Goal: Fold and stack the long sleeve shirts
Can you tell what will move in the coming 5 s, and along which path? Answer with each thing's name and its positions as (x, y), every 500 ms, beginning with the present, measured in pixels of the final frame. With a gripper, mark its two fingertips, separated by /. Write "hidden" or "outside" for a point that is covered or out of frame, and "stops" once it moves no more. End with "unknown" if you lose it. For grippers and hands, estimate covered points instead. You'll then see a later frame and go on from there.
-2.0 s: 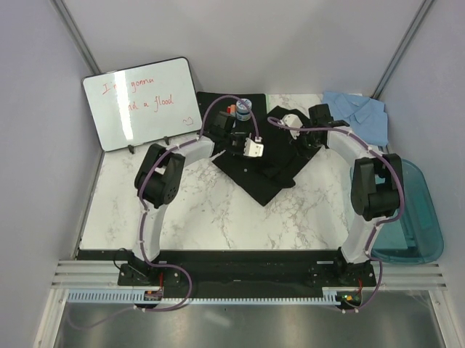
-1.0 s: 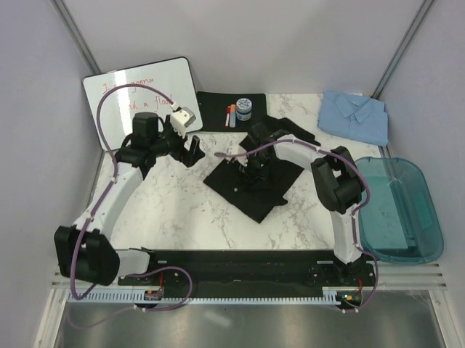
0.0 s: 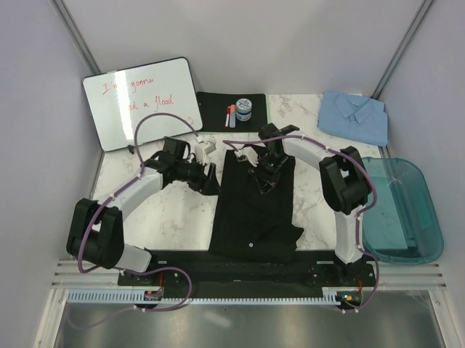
black long sleeve shirt: (255, 207) (255, 207) (255, 206) (252, 202) (248, 191) stops
robot's left gripper: (213, 187)/(223, 193) (227, 200)/(237, 206) (231, 202)/(240, 209) (216, 196)/(227, 198) (206, 157)/(214, 158) (205, 158)/(214, 159) (213, 143)/(214, 143) (204, 141)/(218, 144) (218, 185)/(229, 191) (220, 198)/(232, 203) (227, 198)/(231, 199)
robot's right gripper: (263, 194)/(264, 192) (288, 194)/(298, 193) (286, 202)/(298, 207) (267, 188)/(273, 191) (282, 163)/(287, 164) (275, 156)/(279, 156) (272, 146)/(272, 146) (280, 143)/(294, 146) (289, 192)/(303, 201) (280, 198)/(289, 205) (280, 200)/(282, 201)

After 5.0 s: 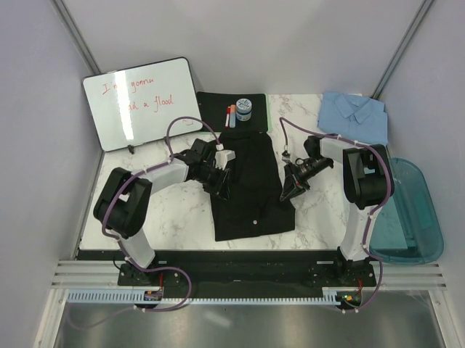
black long sleeve shirt: (248, 188) (248, 187) (246, 182) stops
robot's left gripper: (228, 198)/(230, 199) (223, 199)/(223, 199) (215, 199)/(215, 199) (217, 184)/(217, 184) (209, 188)/(212, 190) (210, 173)/(221, 184) (227, 219)/(238, 219) (224, 197)/(232, 201) (226, 186)/(235, 184) (204, 156)/(217, 180) (224, 208)/(225, 234)
robot's right gripper: (280, 200)/(281, 200) (270, 186)/(270, 186) (275, 187)/(275, 187) (273, 182)/(273, 182) (273, 184)/(275, 182) (276, 173)/(286, 164) (262, 215)/(268, 221) (260, 201)/(264, 200) (252, 191)/(257, 192) (257, 166)/(266, 152) (243, 181)/(252, 175)

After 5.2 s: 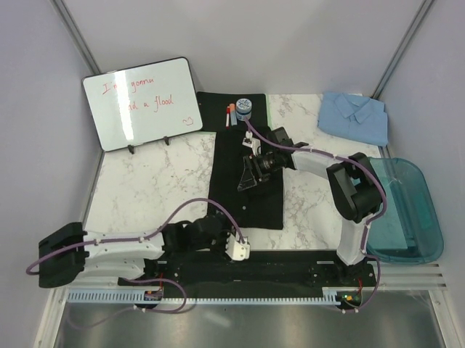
black long sleeve shirt: (246, 179) (246, 179) (245, 183) (248, 211) (246, 205) (245, 198) (244, 193) stops
robot's left gripper: (236, 217)/(233, 239) (241, 218)/(239, 229) (239, 226)/(239, 226) (243, 249)/(243, 249) (246, 228)/(246, 228) (245, 195)/(245, 195) (246, 177)/(246, 177) (241, 165)/(240, 175) (207, 145)/(215, 157) (209, 157)/(217, 164) (212, 163)/(221, 170)
robot's right gripper: (239, 189)/(245, 186) (240, 196)/(243, 195) (240, 199)/(242, 198) (239, 179)/(243, 175) (246, 169)/(250, 166) (247, 173)/(249, 171) (248, 174)/(248, 174) (248, 172)/(252, 168) (283, 147)/(295, 147) (274, 173)/(284, 174) (269, 183)/(278, 182)

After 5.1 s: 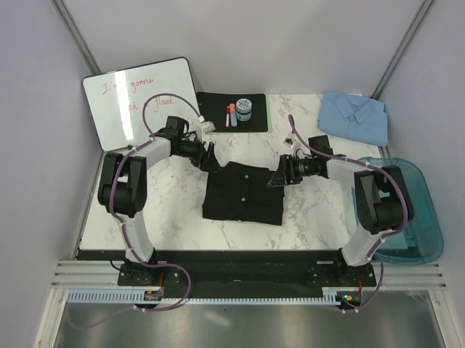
black long sleeve shirt: (243, 194) (239, 192) (235, 191) (236, 188) (238, 186) (238, 186) (238, 186) (237, 183) (234, 180) stops
robot's left gripper: (214, 164)/(222, 171) (217, 171)/(217, 171) (210, 174)/(210, 174) (211, 173)/(211, 173) (210, 171)/(211, 171) (196, 164)/(206, 165) (198, 175)/(208, 175) (207, 167)/(207, 167) (202, 165)/(202, 165) (187, 156)/(195, 153) (216, 189)/(221, 190)
robot's right gripper: (268, 185)/(275, 184) (264, 183)/(264, 183) (259, 184)/(260, 185) (261, 175)/(261, 175) (260, 171)/(262, 172) (270, 161)/(279, 161) (266, 189)/(273, 191) (264, 187)/(264, 187) (260, 184)/(260, 184) (258, 174)/(266, 177) (247, 193)/(250, 192)

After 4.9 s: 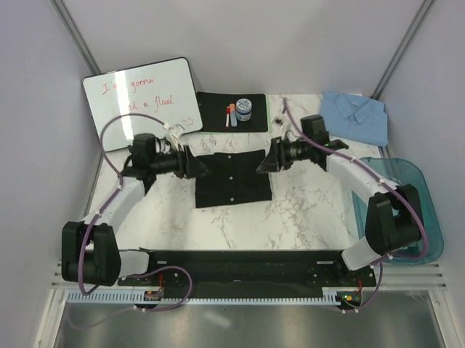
black long sleeve shirt: (232, 179) (231, 184) (230, 189) (231, 187) (233, 186) (235, 187) (234, 190) (233, 199) (236, 214) (239, 207) (239, 207)
robot's left gripper: (204, 168)/(210, 170) (212, 194)/(217, 191) (208, 204)/(213, 202) (212, 174)/(219, 172) (204, 178)/(209, 172) (209, 158)/(213, 155) (205, 178)/(209, 174) (176, 186)/(185, 178) (189, 206)/(199, 198) (205, 207)/(213, 202) (212, 204)/(218, 199)
robot's right gripper: (257, 171)/(261, 169) (251, 197)/(252, 197) (250, 213)/(252, 214) (241, 167)/(244, 167) (246, 167)/(248, 168) (237, 164)/(240, 164) (235, 162)/(239, 161) (218, 204)/(217, 198) (236, 208)/(237, 202) (241, 205)/(244, 202) (240, 204)/(243, 201)

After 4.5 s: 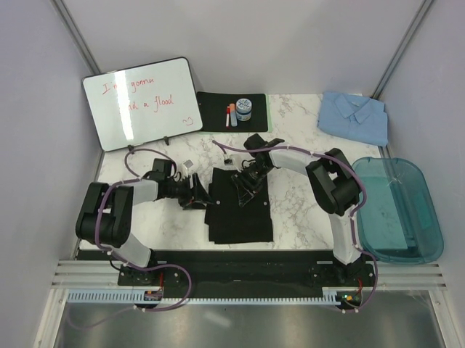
black long sleeve shirt: (239, 207) (239, 207) (239, 206) (218, 191) hidden hidden (216, 184) (216, 187) (224, 196) (227, 199) (227, 199)
robot's left gripper: (205, 207)/(214, 202) (212, 204)/(219, 199) (221, 205)/(223, 204) (205, 188)/(205, 188) (173, 123)/(173, 123) (202, 198)/(202, 198) (239, 184)/(251, 196) (215, 183)/(220, 187) (235, 215)/(241, 221) (207, 151)/(216, 157) (206, 160)/(214, 165)
robot's right gripper: (241, 205)/(244, 201) (240, 204)/(243, 201) (240, 204)/(243, 201) (252, 184)/(258, 180) (269, 185)/(276, 182) (273, 190)/(280, 188) (275, 191)/(282, 190) (258, 184)/(264, 185) (262, 176)/(268, 178) (245, 150)/(251, 149) (239, 164)/(246, 163)

